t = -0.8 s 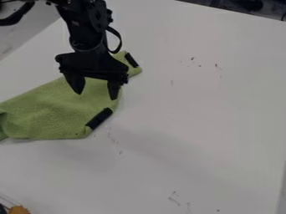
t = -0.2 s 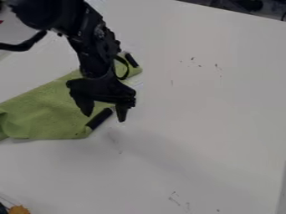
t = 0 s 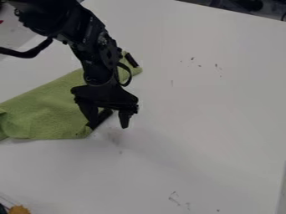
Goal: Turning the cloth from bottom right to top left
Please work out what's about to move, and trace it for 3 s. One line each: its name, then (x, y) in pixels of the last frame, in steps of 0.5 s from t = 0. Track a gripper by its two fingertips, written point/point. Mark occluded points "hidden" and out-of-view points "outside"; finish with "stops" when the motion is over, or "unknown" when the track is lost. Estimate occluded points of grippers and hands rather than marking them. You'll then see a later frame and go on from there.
green cloth: (67, 104) (67, 103) (67, 103) (66, 105) (63, 98) (62, 88) (65, 78)
black robot gripper: (93, 125)/(125, 128) (95, 124)/(115, 126) (97, 124)/(106, 123) (99, 123)/(106, 122) (83, 86)/(89, 84) (65, 59)/(71, 57) (53, 52)/(60, 49)

